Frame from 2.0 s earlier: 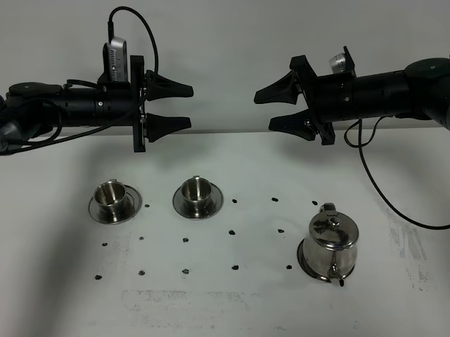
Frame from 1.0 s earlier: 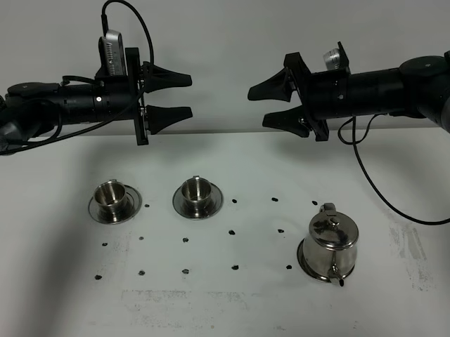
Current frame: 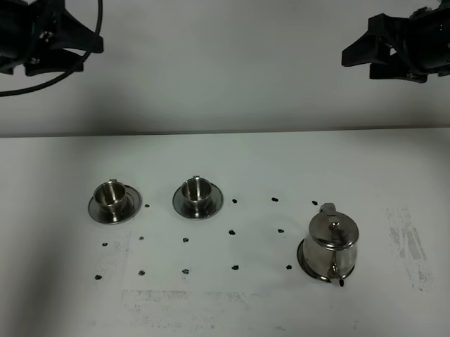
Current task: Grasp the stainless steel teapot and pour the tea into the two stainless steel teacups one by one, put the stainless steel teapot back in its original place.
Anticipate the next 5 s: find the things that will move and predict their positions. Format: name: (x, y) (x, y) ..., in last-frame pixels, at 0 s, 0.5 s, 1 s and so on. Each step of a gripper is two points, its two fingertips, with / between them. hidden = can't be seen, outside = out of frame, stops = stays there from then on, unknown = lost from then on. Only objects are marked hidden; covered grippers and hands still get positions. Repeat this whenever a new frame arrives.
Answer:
left gripper: (103, 46)/(83, 65) (27, 36)/(0, 56) outside outside outside outside outside outside outside outside outside
right gripper: (342, 59)/(370, 72) (394, 43)/(429, 50) (424, 26)/(444, 34) (436, 19)/(449, 28) (436, 19)/(449, 28) (436, 19)/(449, 28) (436, 19)/(449, 28) (436, 19)/(449, 28) (436, 19)/(449, 28) (435, 19)/(449, 28) (396, 57)/(400, 63)

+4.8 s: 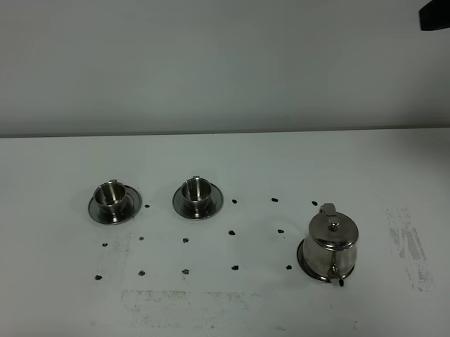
right gripper: (424, 23)/(449, 29) (365, 93)/(347, 98) (368, 127)/(335, 139) (366, 148)/(335, 161) (365, 169)/(335, 182) (369, 182)/(340, 196) (372, 191)/(343, 204) (367, 197)/(338, 209) (353, 202)/(325, 215) (340, 207)/(312, 221) (327, 211)/(299, 226)

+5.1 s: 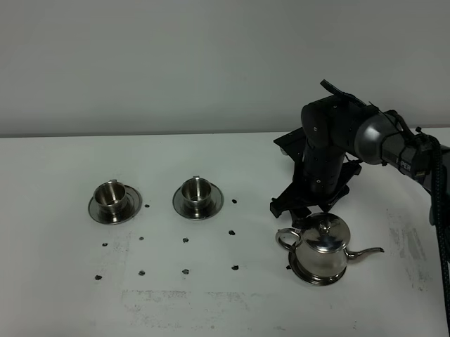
right gripper: (325, 211)/(297, 226) (312, 212)/(286, 228) (298, 217)/(273, 236) (293, 220)/(267, 238) (288, 223)/(261, 240) (281, 228)/(252, 244) (272, 233)/(243, 249) (277, 228)/(249, 243) (302, 210)/(277, 227) (306, 218)/(284, 235) (297, 223)/(274, 242)

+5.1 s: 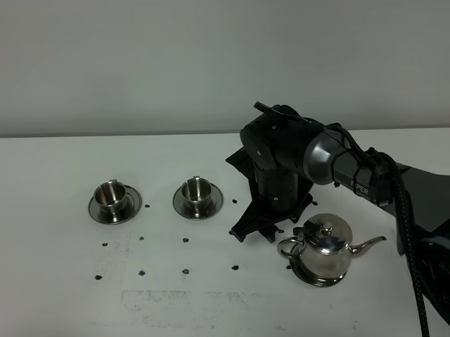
right gripper: (295, 223)/(271, 242) (285, 231)/(261, 249) (277, 238)/(251, 255) (278, 237)/(252, 254) (276, 237)/(252, 254) (271, 243)/(245, 258) (276, 247)/(249, 263) (278, 257)/(250, 272) (264, 255)/(236, 269) (257, 247)/(229, 260) (262, 246)/(235, 259)

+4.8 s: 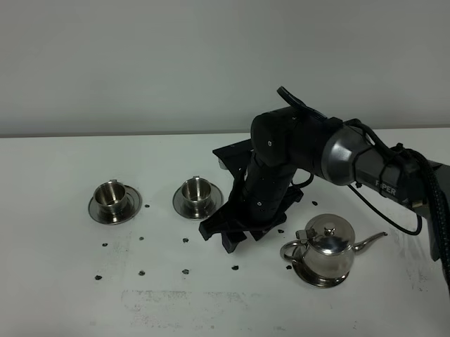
right gripper: (257, 240)/(229, 253) (267, 252)/(241, 265) (272, 261)/(245, 273) (273, 268)/(245, 279) (268, 261)/(240, 272) (277, 252)/(251, 263) (271, 265)/(244, 275) (273, 281)/(247, 291) (269, 288)/(241, 297) (252, 262)/(224, 272) (262, 250)/(236, 262)

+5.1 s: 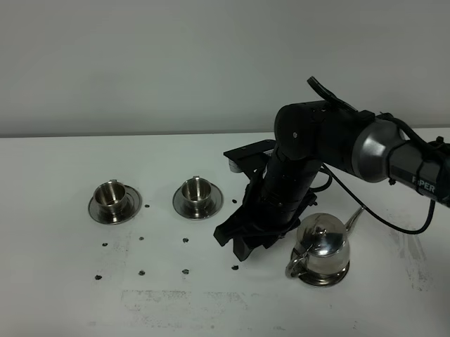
stainless steel teapot: (322, 246) (327, 246) (331, 244) stops
right gripper: (266, 248)/(241, 260) (287, 243)/(263, 258) (295, 239)/(273, 254) (296, 237)/(274, 253) (294, 245)/(272, 260) (298, 252)/(276, 267) (301, 257)/(278, 273) (312, 224)/(288, 240) (337, 206)/(307, 218) (346, 238)/(313, 244) (335, 248)/(299, 250)

